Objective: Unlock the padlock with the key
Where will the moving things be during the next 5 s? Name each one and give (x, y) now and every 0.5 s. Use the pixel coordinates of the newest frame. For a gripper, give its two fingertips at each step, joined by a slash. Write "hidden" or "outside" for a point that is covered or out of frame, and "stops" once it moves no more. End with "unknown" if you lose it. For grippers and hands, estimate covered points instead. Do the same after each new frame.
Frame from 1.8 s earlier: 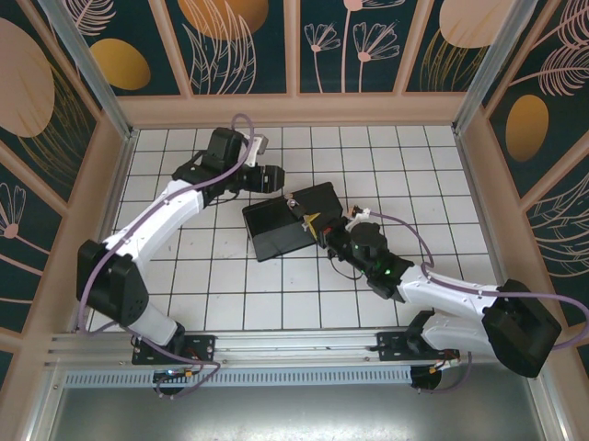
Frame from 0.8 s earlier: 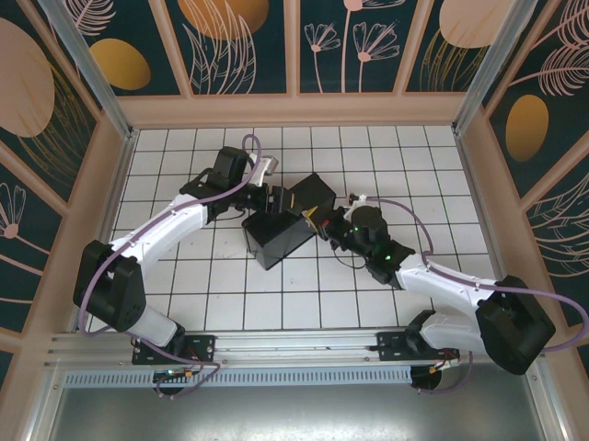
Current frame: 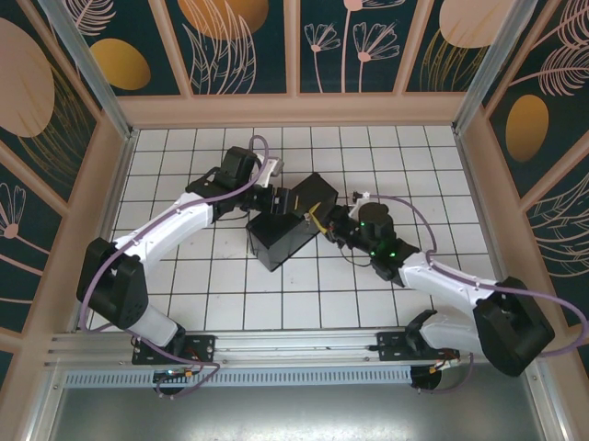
robot's right gripper: (311, 210)/(314, 217) (323, 208)/(329, 209) (322, 224)/(328, 216) (312, 221)/(318, 210) (311, 219)/(315, 210) (310, 215)/(312, 212) (306, 217)/(306, 216) (302, 217)/(302, 217) (303, 218)/(303, 218) (294, 222)/(299, 220) (308, 230)/(319, 221)

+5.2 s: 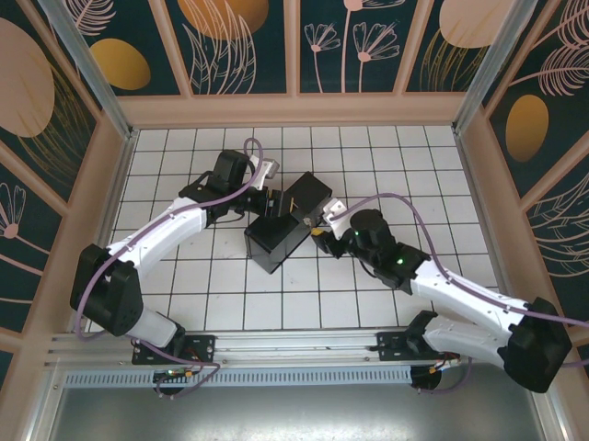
robot's left gripper: (278, 200)/(292, 204) (278, 196)/(292, 199) (273, 191)/(290, 193) (274, 192)/(290, 194) (275, 191)/(291, 194) (275, 192)/(290, 194) (275, 192)/(290, 194) (272, 185)/(288, 187) (270, 182)/(286, 185) (264, 180)/(281, 182) (259, 183)/(276, 186)
robot's right gripper: (315, 230)/(327, 218) (310, 228)/(321, 214) (307, 222)/(315, 210) (305, 220)/(309, 212) (304, 227)/(309, 218) (306, 220)/(308, 215) (308, 217)/(310, 214) (307, 217)/(316, 207) (301, 206)/(312, 193) (296, 206)/(303, 198) (296, 203)/(301, 199)

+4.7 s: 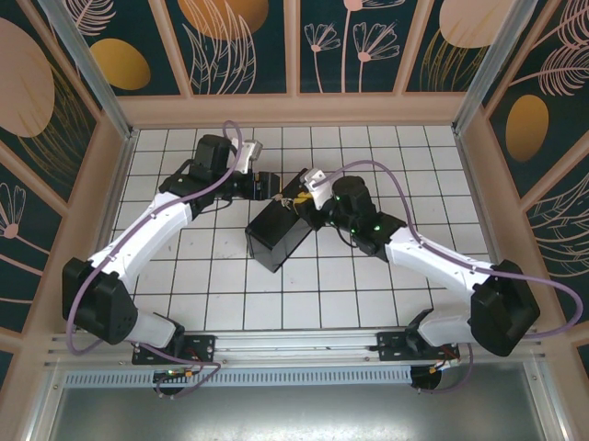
small black padlock: (294, 204) (292, 203) (291, 204) (288, 209) (286, 214) (288, 213) (296, 206) (295, 206) (293, 207) (290, 210) (298, 206)
robot's left gripper: (263, 181)/(280, 183) (259, 183)/(276, 186) (256, 198)/(274, 200) (261, 211)/(275, 213) (263, 211)/(274, 212) (263, 211)/(276, 212) (269, 215)/(281, 215) (269, 213)/(281, 213) stops
robot's right gripper: (296, 201)/(299, 198) (296, 208)/(304, 202) (297, 202)/(298, 202) (300, 206)/(300, 206) (295, 212)/(295, 213) (299, 210)/(300, 211) (304, 200)/(305, 201) (300, 204)/(302, 206) (297, 209)/(299, 209) (292, 207)/(292, 208) (300, 210)/(300, 211)

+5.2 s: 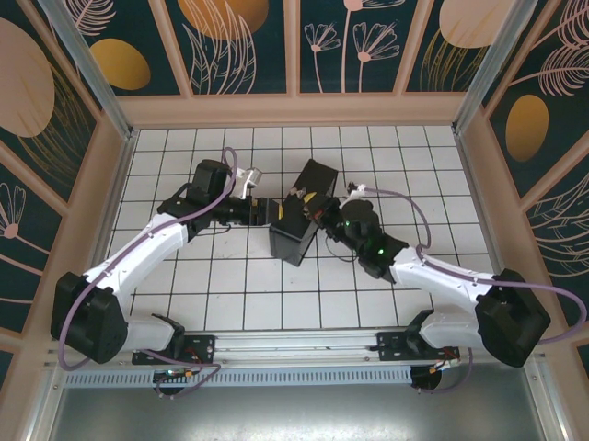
black tin box with Starry Night lid: (304, 212) (309, 208) (312, 205) (311, 204) (311, 204) (311, 204) (311, 204) (311, 204) (311, 203) (295, 200) (289, 206)
small black padlock: (305, 201) (309, 194) (317, 188) (316, 188) (342, 207) (368, 226) (372, 229) (371, 228) hidden hidden hidden
silver keys on a ring: (306, 212) (308, 204) (320, 201) (320, 202) (344, 223) (368, 244) (373, 246) (373, 244) hidden hidden hidden
robot's left gripper: (269, 213)/(282, 212) (280, 210)/(293, 210) (287, 206)/(300, 207) (292, 204)/(302, 205) (290, 203)/(301, 204) (278, 195)/(293, 196) (275, 196)/(291, 197) (272, 197)/(290, 199) (293, 188)/(307, 188) (297, 182)/(311, 182) (296, 183)/(309, 183)
robot's right gripper: (308, 199)/(309, 199) (308, 193)/(309, 193) (323, 190)/(323, 190) (309, 184)/(310, 184) (331, 170)/(332, 171) (381, 221)/(382, 222) (375, 227)/(378, 229) (374, 200)/(382, 206) (337, 210)/(339, 210) (300, 215)/(301, 216) (314, 223)/(320, 228)

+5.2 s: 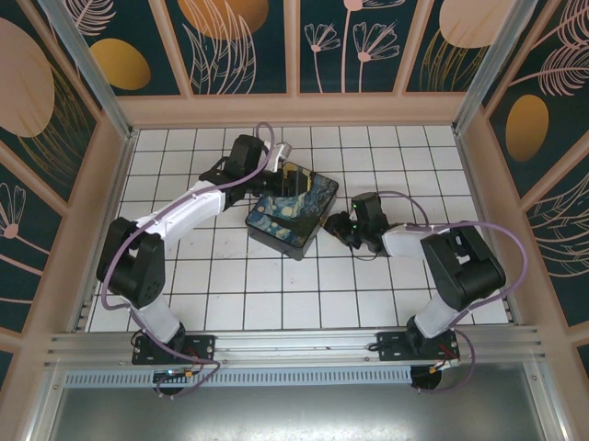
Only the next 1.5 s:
robot's left gripper: (296, 185)/(309, 185) (226, 171)/(254, 167) (161, 215)/(192, 210) (156, 203)/(189, 197)
robot's right gripper: (326, 226)/(333, 231) (351, 195)/(379, 202) (405, 212)/(434, 221) (399, 199)/(429, 203)

